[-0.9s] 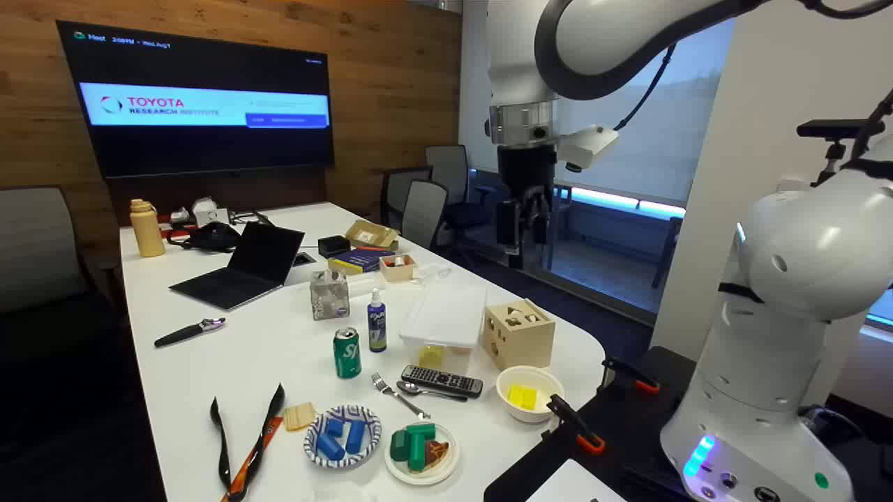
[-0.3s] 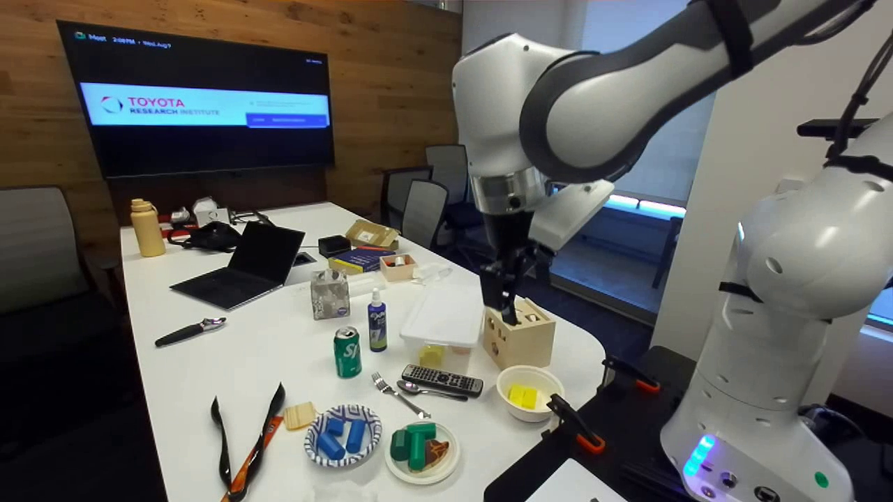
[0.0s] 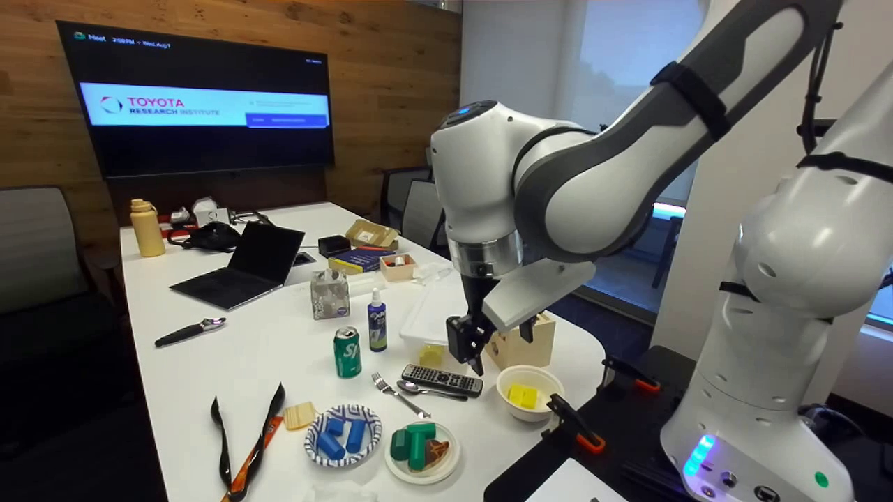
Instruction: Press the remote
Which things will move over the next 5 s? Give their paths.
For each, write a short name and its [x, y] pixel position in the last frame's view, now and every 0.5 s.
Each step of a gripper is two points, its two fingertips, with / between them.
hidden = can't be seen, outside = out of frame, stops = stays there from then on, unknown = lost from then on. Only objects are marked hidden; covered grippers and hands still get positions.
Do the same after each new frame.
gripper: [522, 340]/[478, 370] [497, 351]/[449, 363] [484, 351]/[441, 361] [476, 365]/[436, 374] [474, 365]/[433, 371] [468, 373]/[431, 378] [448, 383]/[433, 384] [436, 382]/[436, 382] [437, 382]/[437, 383] [436, 379]/[435, 379] [438, 374]/[438, 374]

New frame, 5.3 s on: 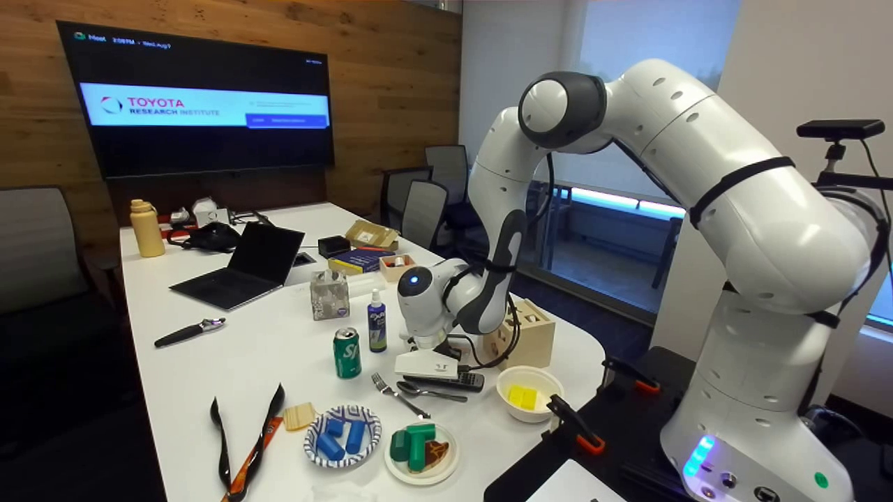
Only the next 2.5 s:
gripper: [439, 372]/[439, 372] [439, 372]/[439, 372] [439, 372]/[439, 372] [446, 376]/[446, 376] [450, 371]/[442, 370] [460, 369]/[430, 365]

